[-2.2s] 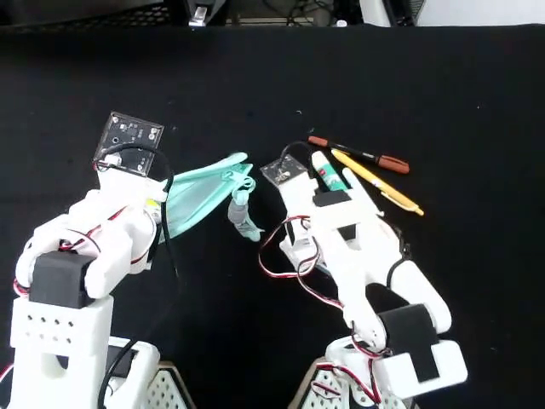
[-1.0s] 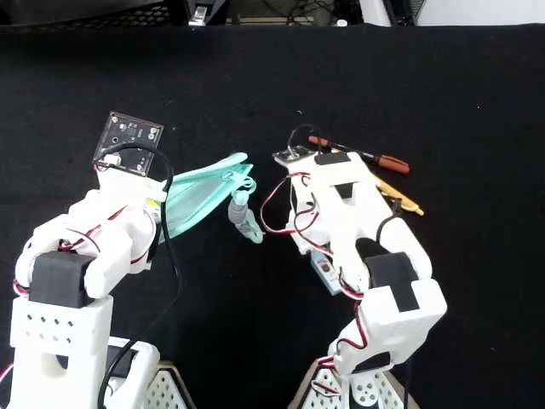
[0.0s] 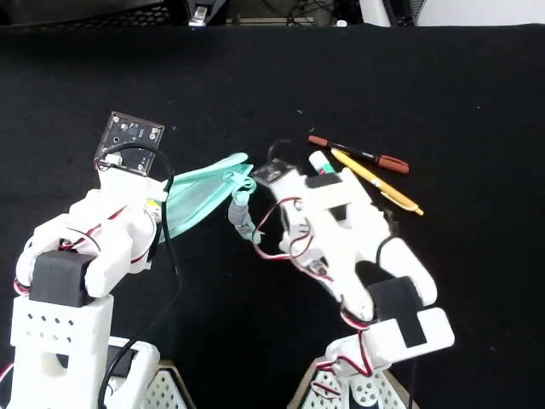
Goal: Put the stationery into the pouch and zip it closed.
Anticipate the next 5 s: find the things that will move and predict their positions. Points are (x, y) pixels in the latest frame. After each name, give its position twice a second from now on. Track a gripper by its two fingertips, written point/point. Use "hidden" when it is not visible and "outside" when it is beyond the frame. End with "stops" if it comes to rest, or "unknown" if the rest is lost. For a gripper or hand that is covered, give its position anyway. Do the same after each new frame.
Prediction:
eraser in light blue sleeve: (324, 272) hidden (255, 168) (233, 181) (211, 194) hidden hidden hidden hidden hidden hidden
right gripper: (308, 267)/(328, 255) (320, 216)/(341, 208) (233, 160)/(258, 142) (210, 174)/(231, 155) (186, 189)/(204, 169) (191, 196)/(219, 163) (289, 156)/(333, 137) (341, 160)/(381, 151) (322, 173)/(353, 158) (317, 173)/(338, 161) (317, 175)/(334, 165)

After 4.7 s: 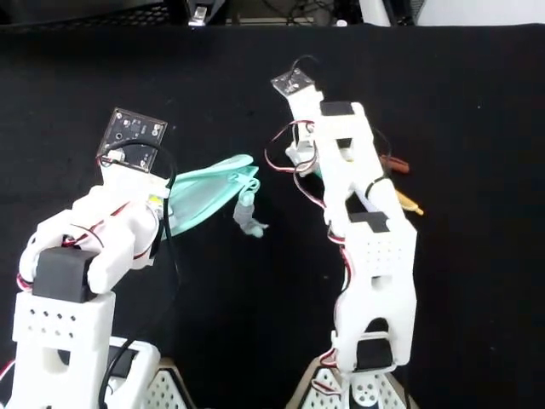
green and white glue stick: (330, 178) (331, 185) (332, 267) (330, 270) (329, 272) (330, 271) (330, 270) (329, 268) hidden (232, 158) (206, 167)
right gripper: (317, 173)/(334, 163) (317, 176)/(334, 166) (316, 258)/(334, 248) (312, 262)/(329, 251) (311, 264)/(328, 252) (312, 264)/(329, 253) (313, 263)/(330, 252) (309, 229)/(329, 218) (271, 168)/(297, 152) (207, 154)/(235, 131) (184, 164)/(210, 143)

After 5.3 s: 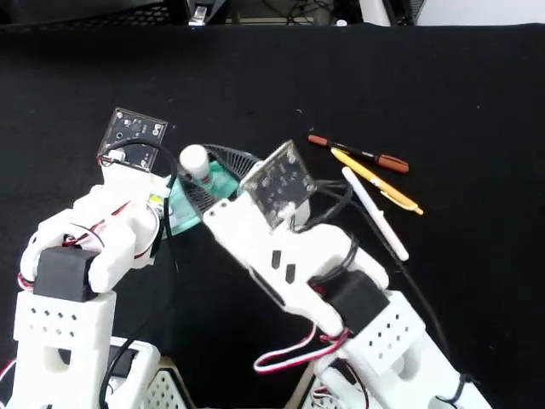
green and white glue stick: (198, 169) (223, 193) hidden hidden hidden hidden hidden hidden hidden hidden hidden
white pen: (376, 214) (376, 214) (376, 214) hidden (376, 214) (376, 214) (375, 214) (368, 217) (344, 275) (337, 279) (336, 279)
right gripper: (178, 167)/(204, 146) (200, 178)/(238, 154) (208, 169)/(252, 124) (326, 141)/(373, 130) (345, 189)/(377, 171) (353, 197)/(377, 181) (352, 196)/(368, 185) (347, 195)/(358, 187) (316, 251)/(326, 244) (307, 258)/(317, 250) (305, 258)/(315, 250)

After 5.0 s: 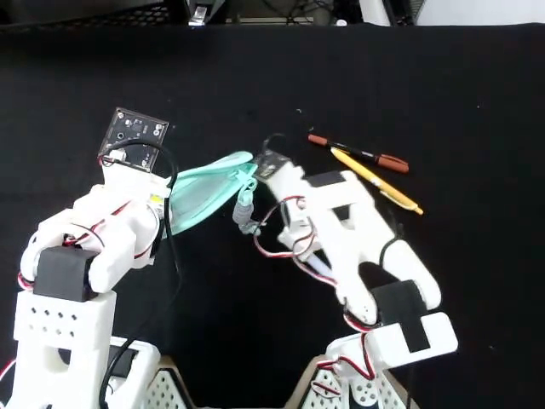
white pen: (336, 279) hidden (270, 153) (245, 168) (215, 186) (184, 203) (178, 207) stops
yellow pen: (377, 181) (377, 181) (377, 181) (377, 181) (377, 181) (377, 181) (377, 181) (377, 181) (371, 194) (360, 216) (349, 238)
right gripper: (305, 258)/(315, 250) (319, 196)/(332, 187) (277, 156)/(298, 140) (261, 161)/(289, 131) (250, 177)/(287, 132) (240, 194)/(285, 134) (279, 190)/(315, 144) (330, 181)/(354, 156) (344, 188)/(361, 173) (334, 205)/(346, 193) (323, 222)/(332, 213)

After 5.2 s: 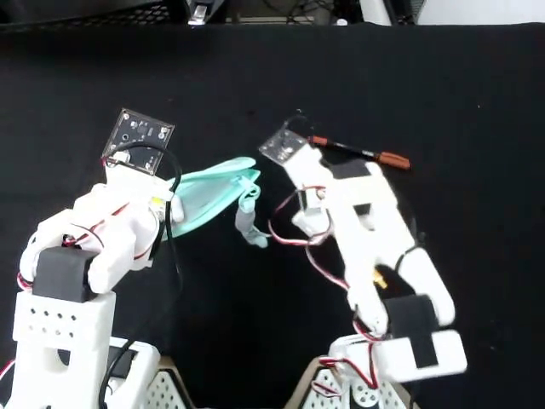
yellow pen: (345, 246) (343, 239) (338, 227) (309, 196) (248, 167) (203, 174) (210, 187) (198, 195) (186, 203) stops
right gripper: (318, 229)/(326, 222) (314, 218)/(321, 210) (308, 195)/(317, 187) (287, 157)/(301, 146) (241, 139)/(261, 125) (187, 146)/(206, 131) (210, 177)/(234, 149) (271, 164)/(295, 140) (333, 152)/(356, 131) (337, 157)/(355, 137) (336, 153)/(342, 144)

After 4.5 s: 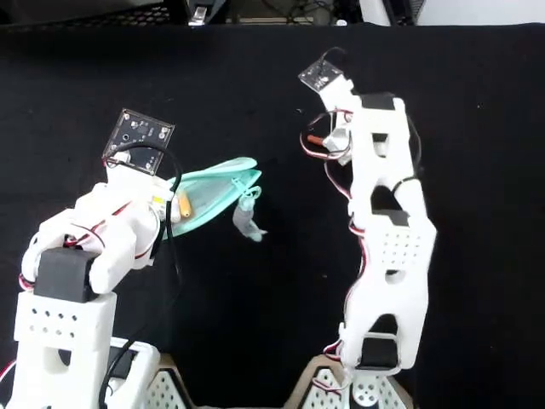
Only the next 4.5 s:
black marker with brown cap: (359, 152) (358, 158) (387, 154) (388, 170) (353, 243) (353, 273) (354, 247) (355, 221) (343, 195) (275, 171)
right gripper: (337, 157)/(355, 137) (336, 153)/(342, 144) (370, 134)/(379, 129) (369, 147)/(377, 141) (331, 212)/(341, 207) (328, 245)/(337, 239) (327, 214)/(338, 207) (327, 182)/(338, 176) (316, 155)/(330, 147) (265, 140)/(283, 128)

